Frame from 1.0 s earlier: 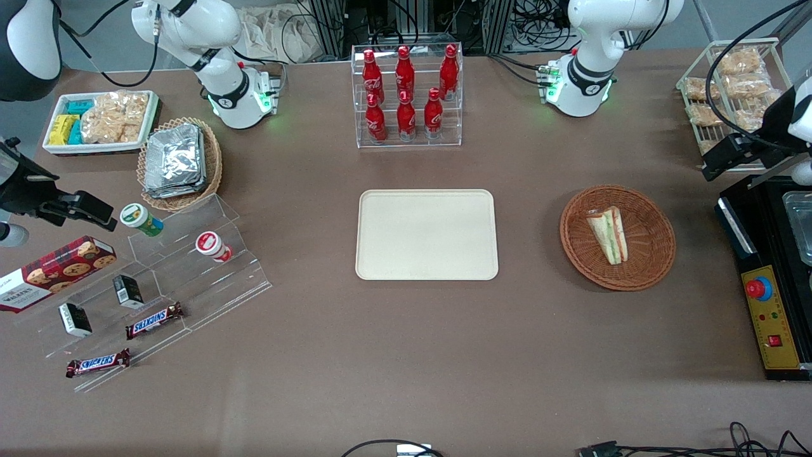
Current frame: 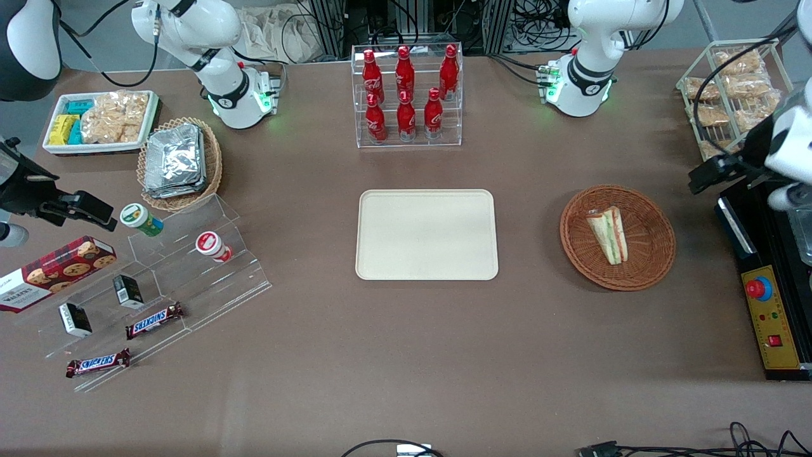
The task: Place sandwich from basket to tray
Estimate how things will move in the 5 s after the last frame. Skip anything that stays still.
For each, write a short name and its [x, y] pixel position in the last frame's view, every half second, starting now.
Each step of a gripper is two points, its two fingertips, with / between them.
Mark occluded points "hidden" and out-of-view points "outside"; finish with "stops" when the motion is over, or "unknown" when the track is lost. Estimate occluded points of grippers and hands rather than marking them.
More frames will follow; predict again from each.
wrapped triangular sandwich: [609, 235] [609, 235] [609, 235] [609, 235] [609, 235] [613, 233] [627, 227] [651, 211] [627, 202] [557, 202] [504, 216]
right gripper: [693, 190]/[691, 178] [658, 204]/[662, 193] [623, 217]/[632, 209] [597, 228]/[611, 222] [596, 231]/[612, 226] [600, 231]/[617, 226] [617, 222]/[633, 217] [641, 200]/[658, 195] [615, 188]/[635, 185] [544, 192]/[568, 192] [492, 211]/[516, 213]

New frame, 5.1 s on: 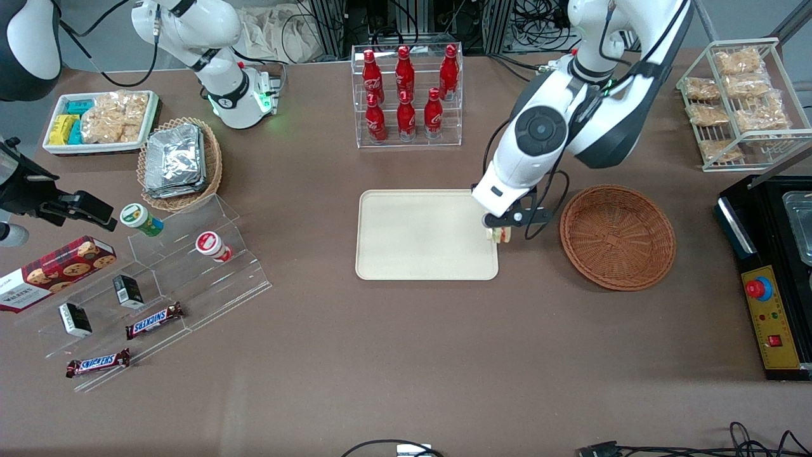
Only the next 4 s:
wrapped triangular sandwich: [499, 223] [485, 233] [478, 232] stops
right gripper: [487, 221]/[509, 222] [473, 230]/[493, 231] [468, 230]/[487, 231] [467, 229]/[489, 230] [466, 227]/[491, 230] [515, 222]/[535, 220] [600, 217]/[610, 207] [664, 212]/[664, 198] [666, 208]/[665, 194]

